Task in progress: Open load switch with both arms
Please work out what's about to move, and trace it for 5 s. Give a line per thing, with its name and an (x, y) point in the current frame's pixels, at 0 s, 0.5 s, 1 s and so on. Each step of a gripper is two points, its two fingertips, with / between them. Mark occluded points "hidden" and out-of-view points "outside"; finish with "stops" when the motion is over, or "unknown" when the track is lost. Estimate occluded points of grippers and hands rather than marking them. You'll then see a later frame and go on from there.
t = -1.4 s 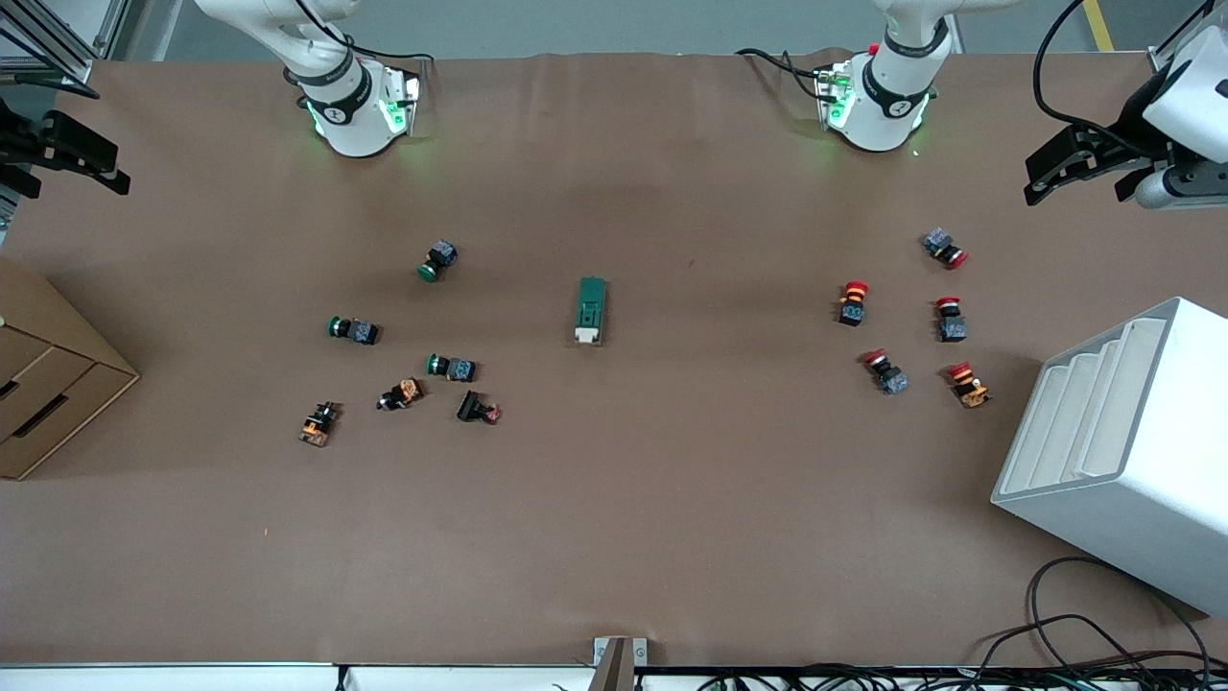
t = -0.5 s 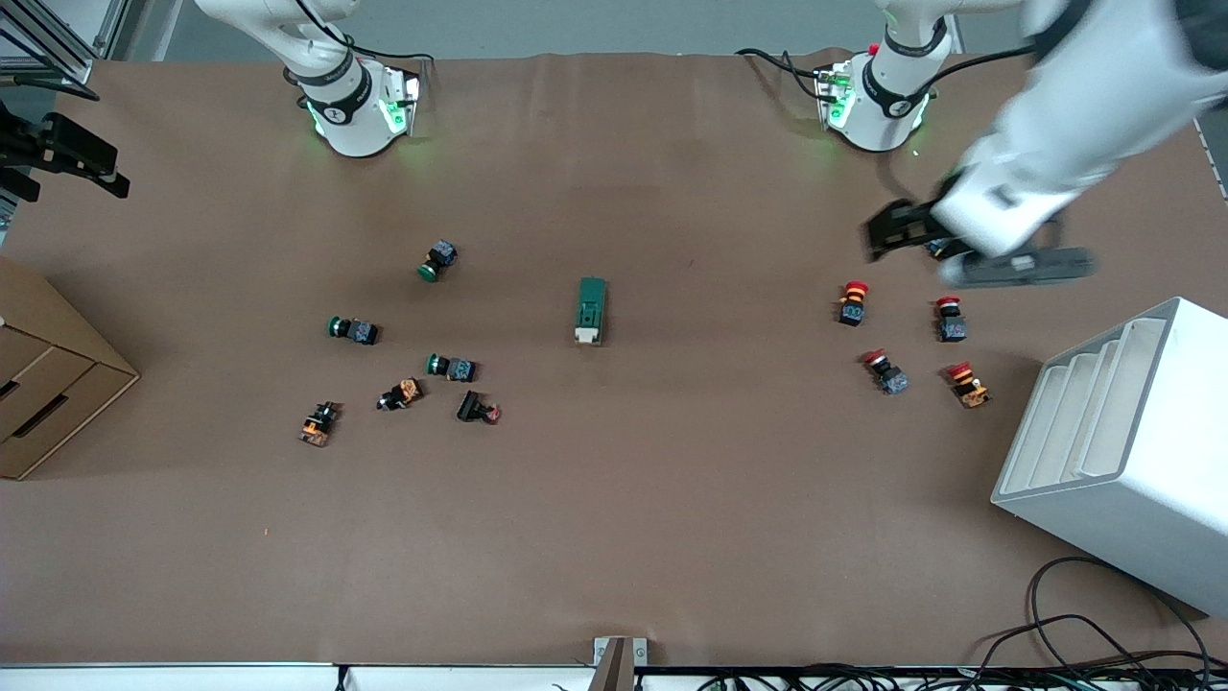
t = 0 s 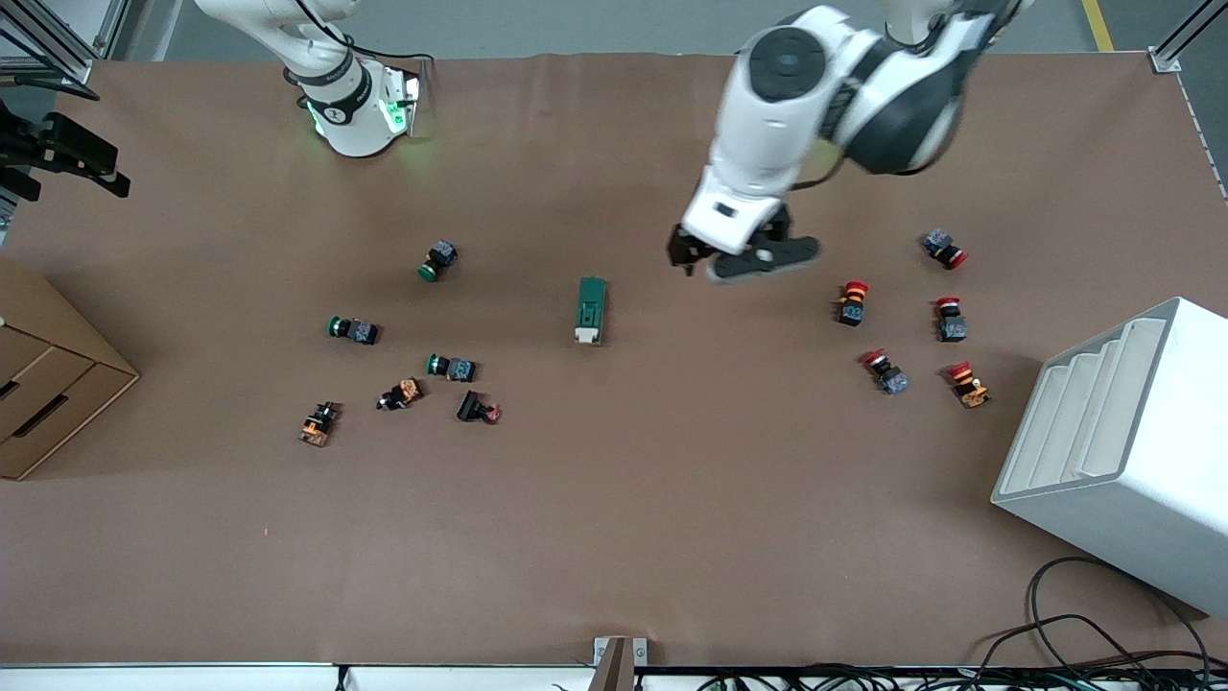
robot's left gripper: (688, 272)/(749, 258) (614, 279)/(667, 264) (575, 271)/(623, 262) (573, 273)/(620, 267) (573, 278)/(619, 276) (579, 290)/(625, 289) (570, 277)/(615, 278) stops
robot's right gripper: (42, 194)/(126, 190) (43, 194)/(126, 190) (42, 194)/(126, 190) (40, 197)/(123, 194) (96, 286)/(171, 284) (204, 300)/(269, 322) (422, 297)/(460, 344) (535, 308)/(548, 360) (574, 300)/(579, 351) (579, 295)/(584, 344) (581, 282)/(587, 331)

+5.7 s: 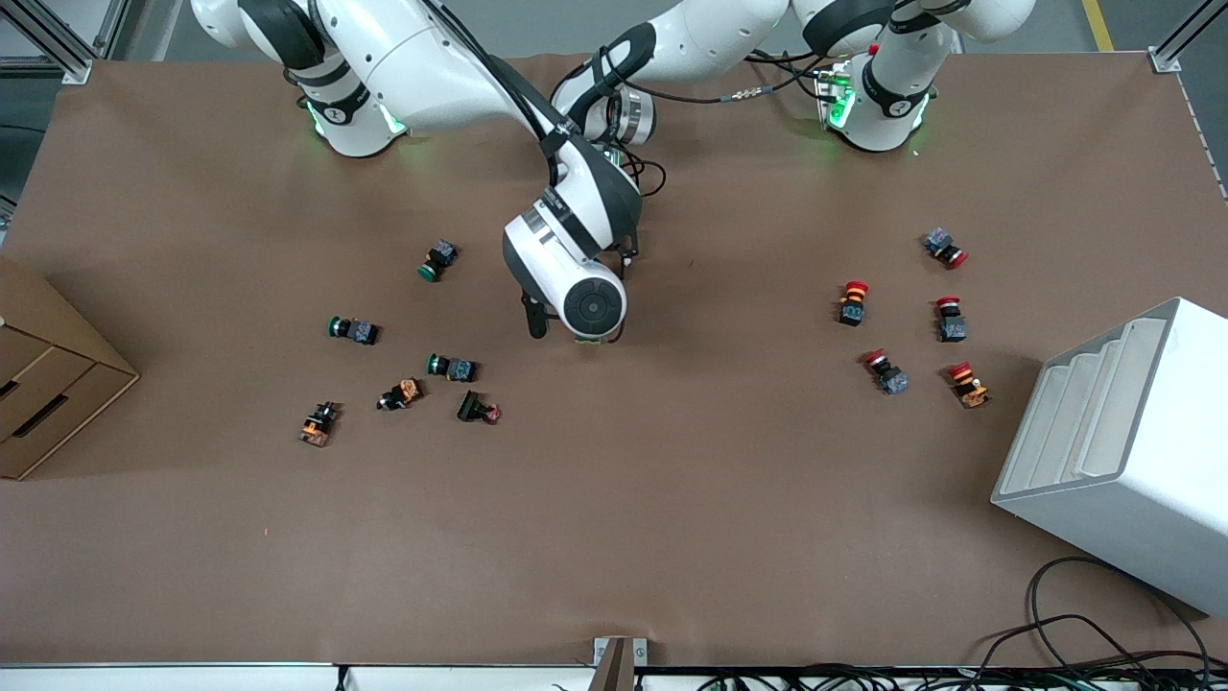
robot's left gripper: (575, 279)/(620, 280) (575, 279)/(620, 280) (575, 279)/(620, 280) (575, 279)/(620, 280) (574, 280)/(620, 280) (564, 275)/(611, 270) (546, 273)/(595, 259) (595, 308)/(652, 289) (772, 364)/(840, 339) (970, 389)/(1045, 365) (1058, 355)/(1140, 341)
robot's right gripper: (580, 251)/(589, 300) (588, 236)/(598, 285) (579, 233)/(590, 281) (572, 246)/(586, 293) (458, 310)/(499, 352) (238, 355)/(303, 368) (95, 337)/(168, 339) (46, 317)/(123, 321) (69, 295)/(147, 295) (69, 268)/(148, 267) (64, 264)/(143, 264)

